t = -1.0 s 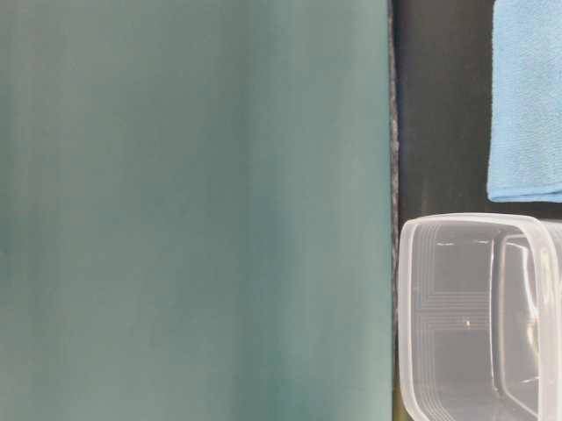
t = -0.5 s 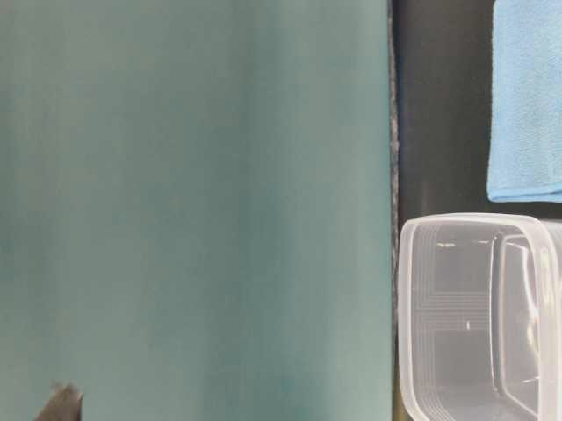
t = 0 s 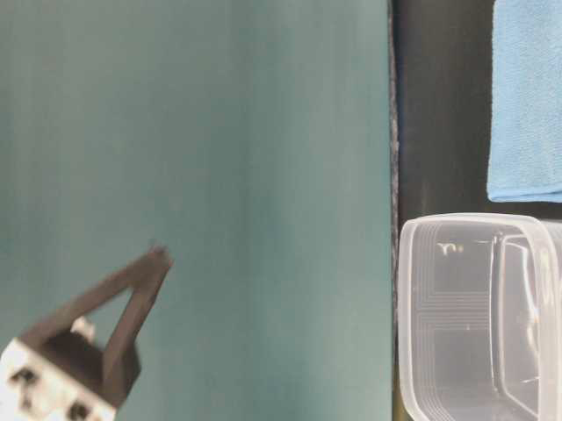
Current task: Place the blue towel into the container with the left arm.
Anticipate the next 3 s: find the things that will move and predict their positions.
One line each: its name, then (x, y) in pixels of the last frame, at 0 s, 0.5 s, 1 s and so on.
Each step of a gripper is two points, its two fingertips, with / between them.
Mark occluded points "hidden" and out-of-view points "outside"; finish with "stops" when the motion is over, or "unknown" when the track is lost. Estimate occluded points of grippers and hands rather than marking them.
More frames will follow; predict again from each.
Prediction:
blue towel: (537, 88) (537, 88) (513, 89) (453, 94) (392, 98) (350, 158) (335, 298)
robot gripper: (168, 257)/(158, 248) (347, 134)/(342, 125) (481, 68)/(476, 58) (417, 76)/(414, 68) (354, 84)/(351, 78) (313, 153)/(311, 148) (306, 313)/(304, 306)

